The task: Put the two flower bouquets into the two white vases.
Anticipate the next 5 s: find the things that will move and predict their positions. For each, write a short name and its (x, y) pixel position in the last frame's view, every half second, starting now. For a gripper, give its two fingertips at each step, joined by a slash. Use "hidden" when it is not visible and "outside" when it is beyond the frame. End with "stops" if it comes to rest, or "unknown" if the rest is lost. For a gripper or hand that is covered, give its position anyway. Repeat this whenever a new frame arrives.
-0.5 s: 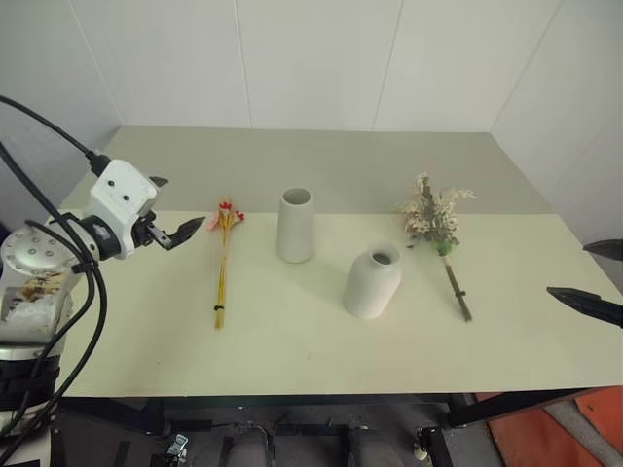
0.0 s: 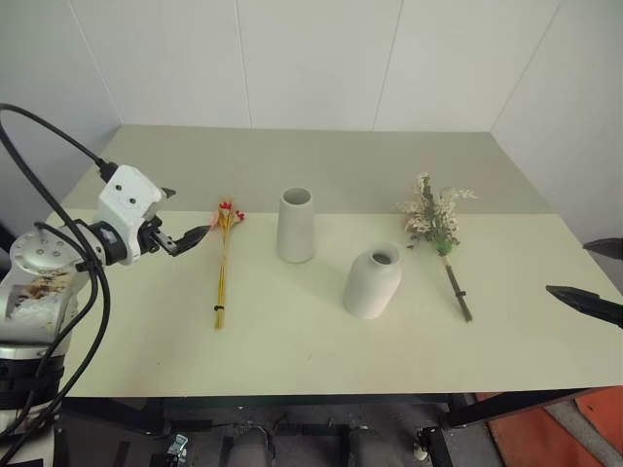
yellow wheat bouquet with red flowers: (224, 251) (227, 251) (229, 250) (230, 249) (231, 215) (234, 94) (256, 67) (283, 74) (292, 109) (279, 146) (284, 142)
left gripper: (211, 226)/(176, 192) (227, 235)/(192, 213) (242, 245)/(207, 235) (241, 249)/(219, 243) (234, 216)/(227, 214) (241, 96)/(235, 99) (263, 67)/(258, 72) (290, 80)/(285, 84) (295, 138)/(284, 126) (273, 211)/(257, 173) (249, 270)/(253, 220)
right gripper: (545, 287)/(582, 246) (495, 280)/(525, 236) (445, 272)/(469, 226) (445, 274)/(470, 229) (457, 277)/(485, 233) (479, 287)/(517, 248) (488, 294)/(531, 256) (490, 296)/(533, 259) (485, 275)/(528, 246) (477, 239)/(518, 226) (430, 260)/(454, 218)

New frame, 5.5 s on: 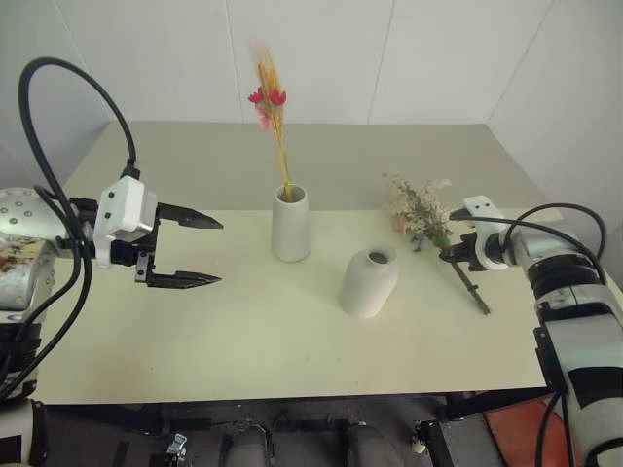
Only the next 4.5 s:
pink rose bouquet with white sprigs: (436, 234) (457, 158) (473, 66) (448, 97) (423, 125) (402, 151) (386, 170) (369, 189) stops
left gripper: (222, 279)/(224, 227) (210, 281)/(210, 229) (196, 282)/(195, 230) (186, 283)/(183, 230) (183, 280)/(180, 228) (182, 277)/(178, 225) (183, 278)/(179, 226) (184, 278)/(179, 227) (179, 277)/(172, 226) (171, 274)/(165, 225)
right gripper: (439, 256)/(454, 242) (437, 196)/(448, 190) (427, 124)/(438, 121) (402, 156)/(418, 153) (380, 186)/(409, 181) (401, 226)/(434, 211) (492, 268)/(520, 241) (584, 311)/(606, 271) (592, 319)/(617, 275) (583, 321)/(606, 276)

